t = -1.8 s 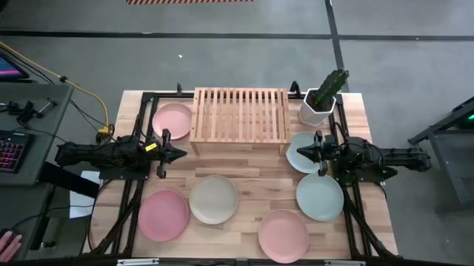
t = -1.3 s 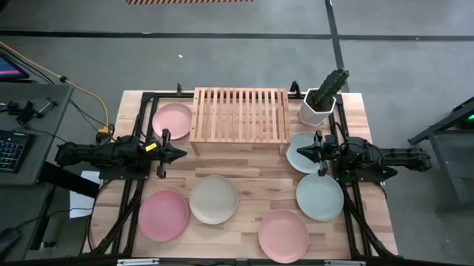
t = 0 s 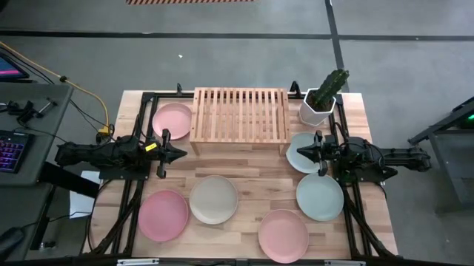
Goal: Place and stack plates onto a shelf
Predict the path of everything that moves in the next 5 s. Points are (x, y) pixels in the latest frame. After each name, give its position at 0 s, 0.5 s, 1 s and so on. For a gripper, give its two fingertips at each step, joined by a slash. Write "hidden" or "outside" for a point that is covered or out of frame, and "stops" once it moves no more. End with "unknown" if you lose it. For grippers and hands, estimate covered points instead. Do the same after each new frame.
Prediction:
robot's left gripper: (187, 154)/(187, 154) (187, 154)/(187, 154) (187, 154)/(187, 154) (187, 154)/(187, 154) (187, 154)/(187, 154) (187, 154)/(187, 154) (176, 143)/(176, 143) (175, 169)/(172, 175) (173, 190)/(169, 197) (180, 192)/(177, 200) (180, 191)/(177, 199)

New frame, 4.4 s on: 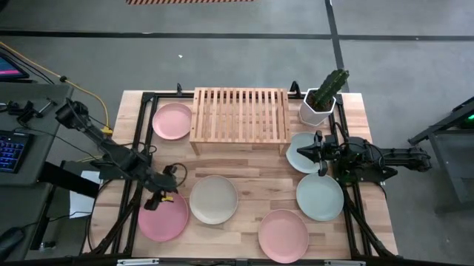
bright pink plate: (163, 215) (163, 215) (164, 216) (171, 212) (188, 184) (208, 135) (215, 113) stops
robot's left gripper: (178, 193)/(174, 201) (180, 191)/(176, 199) (176, 197)/(175, 200) (162, 197)/(162, 197) (185, 158)/(185, 158) (200, 113)/(200, 113) (203, 100)/(203, 100) (196, 102)/(196, 102) (196, 105)/(196, 105) (194, 102)/(197, 103) (189, 83)/(193, 85)

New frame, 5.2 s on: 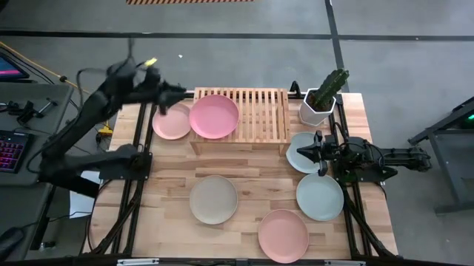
light blue plate: (320, 197) (320, 197) (320, 197) (320, 197) (320, 197) (320, 197) (320, 197) (320, 197) (320, 197) (319, 195) (313, 185)
robot's left gripper: (186, 91)/(188, 95) (166, 98)/(162, 103) (211, 113)/(208, 118) (201, 110)/(198, 117) (197, 116)/(194, 123) (191, 119)/(189, 127) (190, 119)/(188, 126) (190, 114)/(189, 121) stops
robot's right gripper: (298, 151)/(298, 151) (298, 151)/(298, 151) (298, 149)/(298, 149) (316, 132)/(316, 132) (299, 191)/(299, 191) (316, 233)/(316, 233) (322, 229)/(325, 222) (323, 230)/(326, 220) (315, 223)/(317, 214) (316, 216)/(316, 215) (310, 215)/(310, 215)

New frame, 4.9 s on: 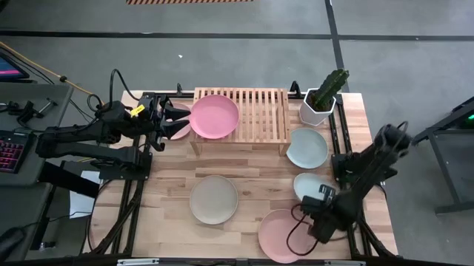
light blue plate: (318, 194) (292, 150) (267, 106) (266, 111) (266, 114) stops
robot's right gripper: (313, 213)/(313, 213) (283, 195)/(283, 195) (271, 129)/(271, 129) (271, 130)/(271, 130) (267, 136)/(267, 136) (267, 141)/(268, 134) (291, 139)/(296, 129) (312, 162)/(321, 158) (312, 171)/(321, 174) (312, 163)/(320, 167) (309, 162)/(317, 167)

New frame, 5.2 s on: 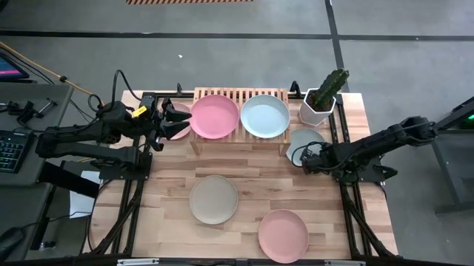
light blue plate: (265, 116) (262, 120) (259, 124) stops
light blue plate: (306, 148) (304, 169) (303, 191) (293, 190) (267, 129) (259, 120) (258, 122) stops
pale pink plate: (284, 236) (283, 238) (282, 240) (280, 248) stops
robot's right gripper: (313, 165)/(317, 168) (317, 174)/(317, 174) (322, 185)/(322, 185) (315, 179)/(315, 179) (292, 129)/(292, 129) (282, 121)/(282, 121) (281, 120)/(281, 120) (276, 118)/(281, 118) (281, 124)/(289, 121) (278, 179)/(282, 175) (266, 171)/(266, 171)

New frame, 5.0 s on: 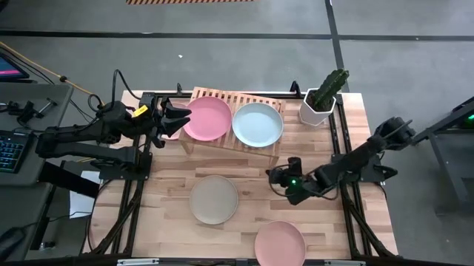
bright pink plate: (207, 118) (210, 117) (211, 116) (213, 115) (214, 114) (214, 113) (215, 113) (214, 113) (212, 113) stops
light blue plate: (258, 126) (260, 121) (262, 118) (264, 116) stops
light blue plate: (257, 124) (260, 120) (262, 118) (264, 115) stops
slatted wooden shelf: (233, 124) (236, 120) (237, 119) stops
robot's left gripper: (191, 112)/(190, 118) (191, 112)/(190, 118) (194, 116)/(194, 122) (171, 130)/(176, 134) (165, 142)/(169, 147) (174, 133)/(174, 140) (166, 135)/(166, 142) (170, 137)/(170, 143) (173, 134)/(173, 140) stops
robot's right gripper: (266, 171)/(266, 171) (278, 153)/(278, 153) (289, 143)/(289, 143) (295, 140)/(295, 140) (292, 146)/(292, 146) stops

